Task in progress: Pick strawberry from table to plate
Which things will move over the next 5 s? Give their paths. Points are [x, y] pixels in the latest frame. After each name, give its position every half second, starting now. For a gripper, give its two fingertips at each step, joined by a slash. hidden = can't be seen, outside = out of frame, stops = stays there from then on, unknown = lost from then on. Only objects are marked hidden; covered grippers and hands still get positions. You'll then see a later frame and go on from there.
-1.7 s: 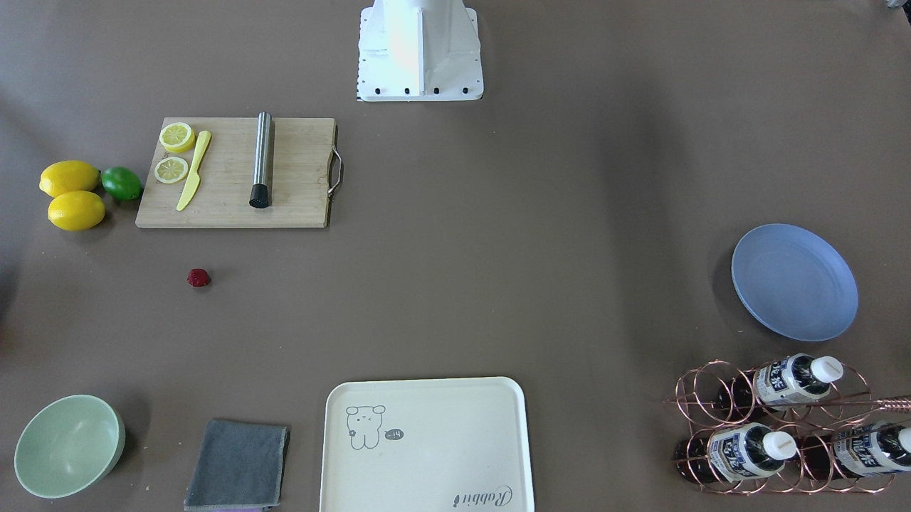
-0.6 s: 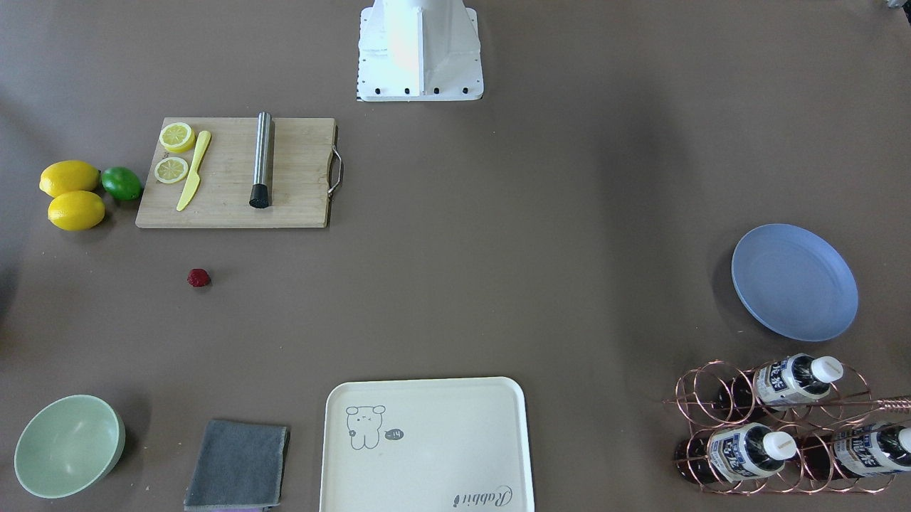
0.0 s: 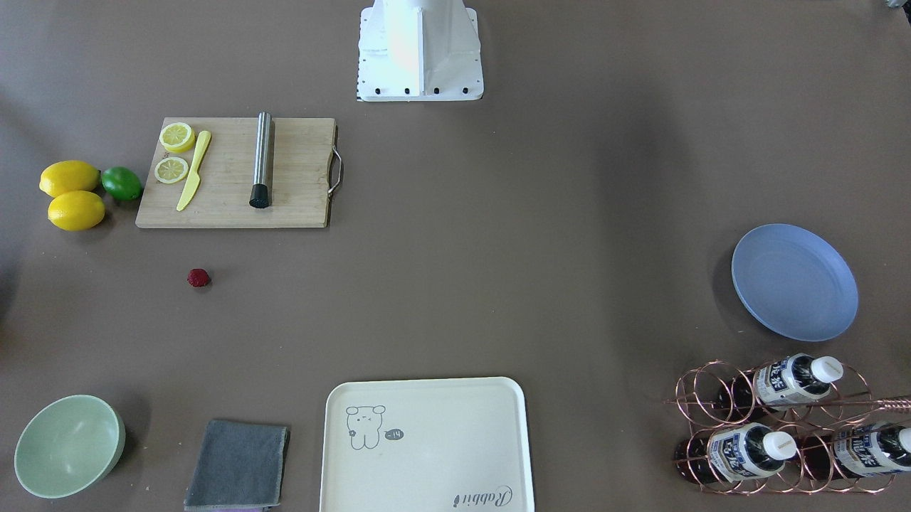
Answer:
blue plate: [794, 282] [794, 282] [794, 282] [794, 282] [794, 282] [794, 282] [794, 282] [781, 280] [754, 276] [727, 273] [635, 257]
robot's left gripper: outside outside outside outside/[910, 223] [908, 267]/[860, 264] [885, 277]/[839, 273] [875, 282]/[835, 280] [860, 284]/[843, 283] [843, 284]/[840, 285] [808, 271]/[806, 271] [685, 231]/[684, 232]
robot's right gripper: outside outside outside outside outside outside outside outside outside outside [40, 224]/outside

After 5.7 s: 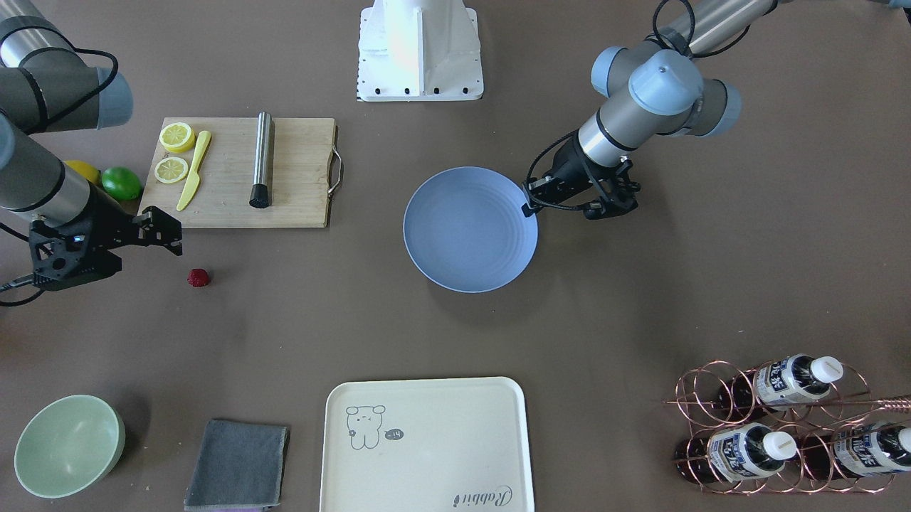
blue plate: [470, 229] [449, 231] [434, 233] stops
red strawberry: [199, 277] [199, 277] [200, 278] [204, 279] [208, 280] hidden hidden hidden hidden [428, 230] [428, 230]
robot's left gripper: [532, 212]/[530, 212] [496, 214]/[494, 214] [491, 212]/[489, 212] [494, 211]/[484, 212] [510, 206]/[474, 211] [551, 217]/[512, 222] [680, 233]/[640, 233] [758, 232]/[716, 229] [790, 230]/[745, 227] [793, 229]/[748, 226] [801, 227]/[756, 225]
robot's right gripper: [178, 250]/[123, 264] [216, 264]/[164, 278] [224, 268]/[174, 281] [217, 274]/[191, 280] [228, 276]/[210, 281] [292, 242]/[273, 246] [392, 219]/[374, 221] [431, 229]/[414, 231] [438, 232]/[421, 233] [443, 230]/[419, 232] [428, 242]/[378, 245]

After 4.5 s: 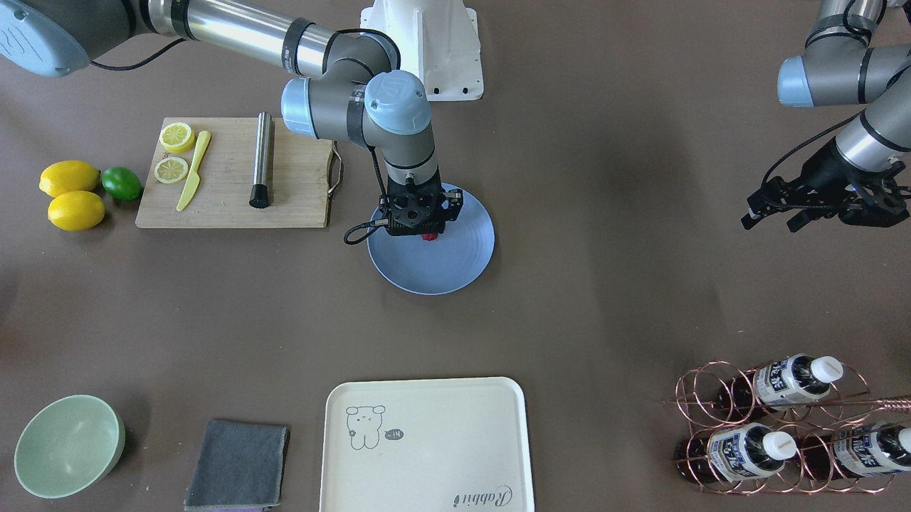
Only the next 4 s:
robot's left gripper: [793, 229]/[748, 226] [802, 227]/[758, 225] [884, 217]/[834, 212] outside outside outside stops
robot's right gripper: [444, 230]/[419, 232] [423, 245]/[372, 248] [208, 295]/[151, 303] outside outside outside stops

